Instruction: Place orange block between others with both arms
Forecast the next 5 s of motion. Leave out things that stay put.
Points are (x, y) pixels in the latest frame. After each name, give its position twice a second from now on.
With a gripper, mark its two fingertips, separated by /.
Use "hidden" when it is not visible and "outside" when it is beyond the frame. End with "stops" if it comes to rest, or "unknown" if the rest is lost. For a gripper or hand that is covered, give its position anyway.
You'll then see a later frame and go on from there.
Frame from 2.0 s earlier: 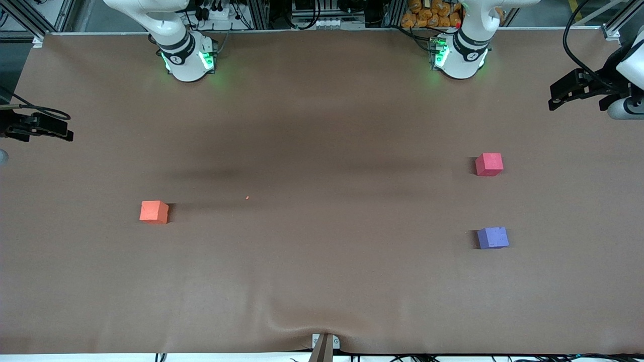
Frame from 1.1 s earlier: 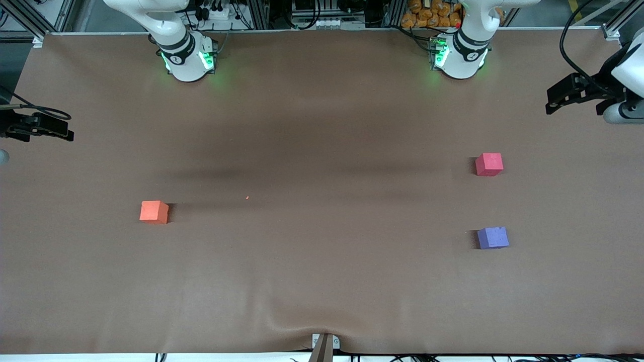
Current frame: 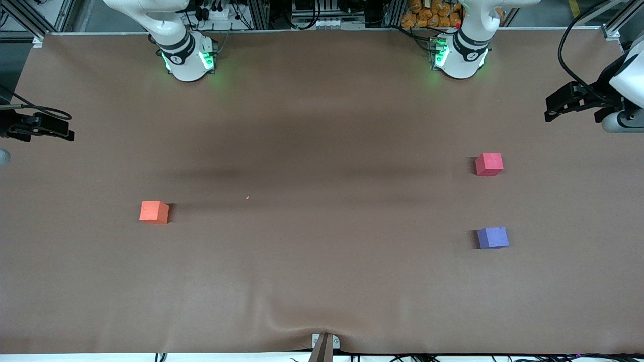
robot's left gripper: (548, 118)/(594, 118) (546, 119)/(591, 119) (545, 120)/(589, 120) (543, 121)/(587, 121) (542, 121)/(587, 121) (540, 123)/(583, 123) (528, 135)/(569, 135) (528, 136)/(570, 136) (534, 143)/(577, 143) (542, 137)/(586, 136) (543, 133)/(587, 131)
robot's right gripper: (32, 138)/(72, 137) (33, 137)/(73, 136) (35, 137)/(75, 136) (35, 137)/(75, 136) (37, 137)/(77, 136) (62, 159)/(99, 157) (107, 196)/(138, 194) (131, 212)/(159, 210) (137, 215)/(164, 213) stops

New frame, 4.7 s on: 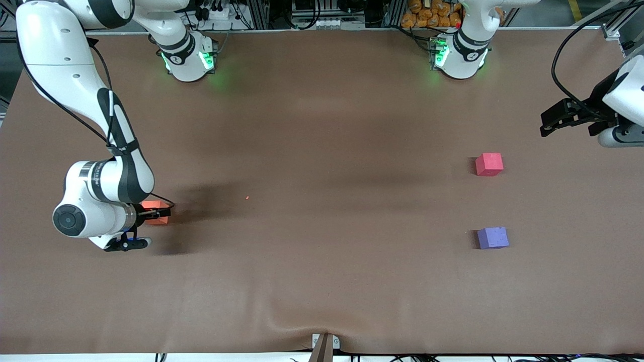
orange block: (154, 212) (154, 212) (156, 213) (167, 216) (178, 219) (213, 215) (255, 208) (272, 211) stops
robot's left gripper: (544, 133)/(588, 132) (542, 133)/(586, 131) (541, 133)/(585, 132) (541, 133)/(584, 132) (538, 133)/(582, 132) (537, 133)/(580, 132) (536, 133)/(579, 132) (535, 134)/(578, 133) (511, 145)/(552, 143) (430, 171)/(466, 168) (361, 201)/(393, 195)
robot's right gripper: (139, 215)/(166, 212) (139, 215)/(166, 211) (140, 218)/(164, 213) (145, 218)/(159, 215) (160, 226)/(175, 222) (197, 223)/(212, 219) (244, 210)/(261, 208) (278, 196)/(297, 195) (271, 201)/(290, 201) (237, 207)/(266, 210) (160, 187)/(192, 186)

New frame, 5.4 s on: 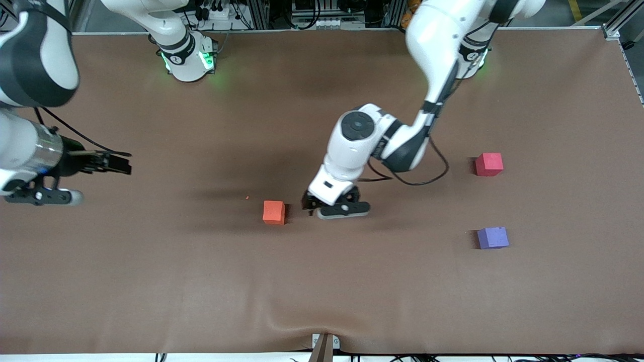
orange block: (274, 212) (274, 212) (274, 212) (274, 212) (274, 212) (274, 214) (272, 216) (291, 229) (338, 229) (392, 223) (446, 216)
robot's left gripper: (311, 213)/(340, 210) (279, 210)/(307, 212) (266, 204)/(293, 208) (264, 200)/(290, 205) (263, 201)/(288, 206) (262, 203)/(284, 208) (263, 207)/(280, 210) (276, 220)/(290, 220) (329, 232)/(343, 229) (384, 217)/(398, 213) (434, 208)/(448, 205)
robot's right gripper: (94, 170)/(129, 171) (72, 162)/(110, 161) (69, 161)/(106, 162) (67, 161)/(104, 162) (67, 161)/(105, 161) (67, 161)/(105, 161) (67, 161)/(104, 160) (64, 160)/(102, 159) (50, 138)/(90, 137) (44, 133)/(85, 133) (43, 133)/(84, 133)

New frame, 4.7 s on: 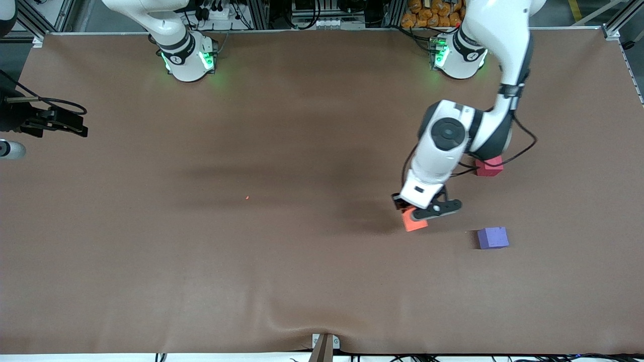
orange block: (415, 219) (465, 214) (484, 202) (486, 201) (489, 199) stops
robot's left gripper: (402, 211)/(416, 207) (456, 205)/(471, 203) (476, 193)/(490, 192) (482, 190)/(495, 189) (486, 194)/(499, 194) (485, 190)/(497, 190) (483, 188)/(498, 188) (480, 193)/(505, 193) (490, 190)/(518, 191) (517, 174)/(550, 177) (520, 156)/(560, 159)

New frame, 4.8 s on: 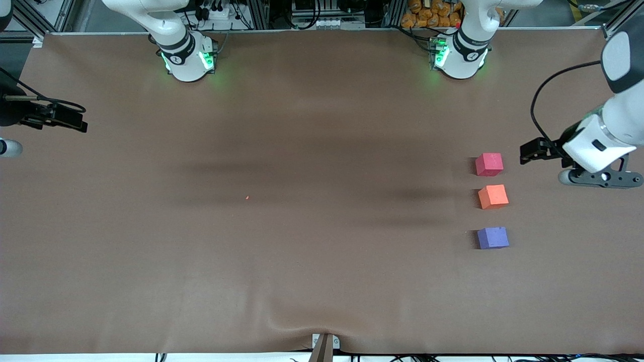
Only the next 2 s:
robot's left gripper: (522, 161)/(561, 163) (541, 129)/(584, 131) (545, 110)/(590, 113) stops
robot's right gripper: (44, 125)/(85, 128) (44, 125)/(85, 128) (44, 125)/(85, 128) (39, 124)/(80, 127) (31, 111)/(73, 114)

